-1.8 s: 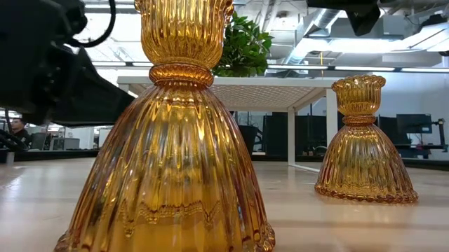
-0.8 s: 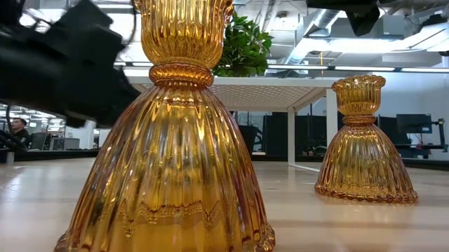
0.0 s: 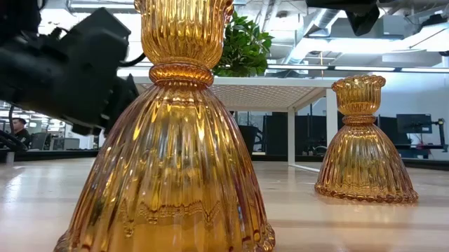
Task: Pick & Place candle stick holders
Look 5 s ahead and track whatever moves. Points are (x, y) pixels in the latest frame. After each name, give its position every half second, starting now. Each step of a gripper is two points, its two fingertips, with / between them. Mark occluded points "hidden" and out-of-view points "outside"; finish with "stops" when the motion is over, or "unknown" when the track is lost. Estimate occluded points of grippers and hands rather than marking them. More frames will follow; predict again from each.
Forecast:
robot's left gripper: (182, 129)/(182, 129) outside outside outside outside outside outside outside outside outside outside
robot's right gripper: (309, 1)/(309, 1) outside outside outside outside outside outside outside outside (190, 25)/(190, 25) (196, 43)/(196, 43)

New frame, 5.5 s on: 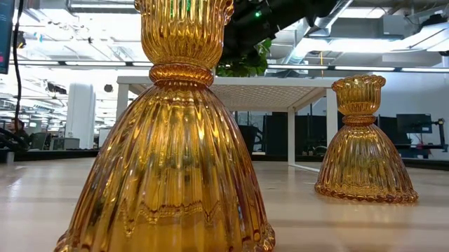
amber glass candle holder: (363, 141) (363, 141) (363, 141) (363, 141) (363, 141) (367, 141) (371, 141) (343, 61) (283, 24) (267, 43) (269, 66)
robot's right gripper: (197, 55)/(202, 58) (226, 25)/(232, 34) outside outside (376, 50)/(365, 55) (385, 103)/(366, 106) (369, 98)/(367, 99) (347, 23)/(347, 23) outside (261, 24)/(261, 24) (264, 43)/(264, 43)

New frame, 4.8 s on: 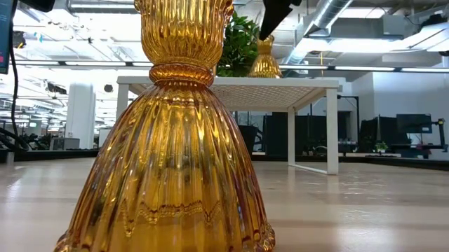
amber glass candle holder: (265, 61) (274, 72) (276, 75) (274, 79) (273, 80) (270, 79) stops
robot's right gripper: (261, 39)/(261, 39) (271, 55)/(271, 55) (277, 52)/(277, 52) (272, 63)/(272, 63) (269, 64)/(269, 64) (269, 64)/(269, 63) outside outside outside outside outside

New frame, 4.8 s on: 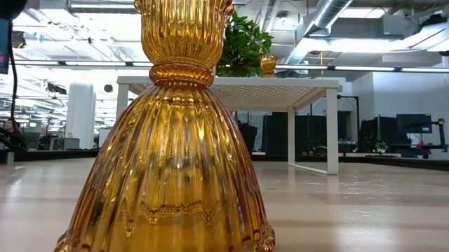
amber glass candle holder: (172, 137) (172, 137) (172, 137) (262, 137) (306, 139) stops
robot's left gripper: outside outside outside (282, 103)/(282, 103) (298, 121)/(298, 121) (265, 26)/(265, 26) outside (151, 16)/(150, 16) (152, 24)/(151, 23) stops
robot's right gripper: outside outside outside outside outside outside (354, 56)/(354, 56) (352, 26)/(352, 26) (359, 48)/(359, 48) (328, 49)/(328, 49) (317, 30)/(317, 30)

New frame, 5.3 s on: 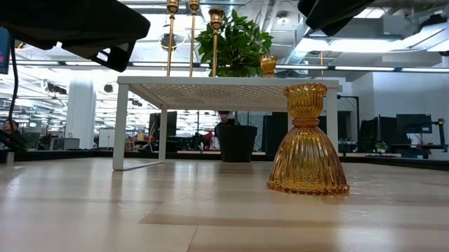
amber glass candle holder: (307, 141) (307, 141) (307, 141) (307, 141) (307, 141) (307, 141) (307, 141) (307, 141) (306, 141) (297, 141) (303, 141)
robot's right gripper: (315, 25)/(315, 25) (315, 25)/(315, 25) (314, 25)/(314, 25) (307, 16)/(307, 16) (307, 17)/(307, 17) (315, 12)/(310, 17) (334, 48)/(318, 59) (330, 62)/(315, 71) (320, 78)/(307, 86) (310, 106)/(299, 111) (308, 109)/(308, 109)

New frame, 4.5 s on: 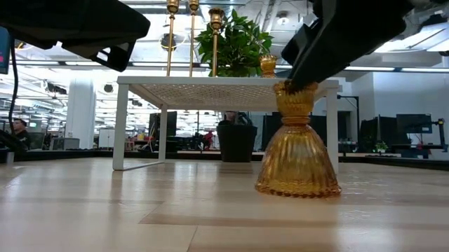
amber glass candle holder: (297, 141) (303, 141) (309, 141) (314, 141) (311, 141) (309, 141) (317, 135) (326, 116) (304, 68) (279, 29) (284, 53)
robot's right gripper: (310, 106)/(299, 111) (308, 109)/(308, 109) (316, 66)/(316, 66) (332, 65)/(331, 66) (326, 101)/(315, 105) (317, 121)/(313, 122) (314, 106)/(314, 106) (316, 72)/(316, 72) (303, 8)/(303, 8) outside (280, 29)/(280, 29)

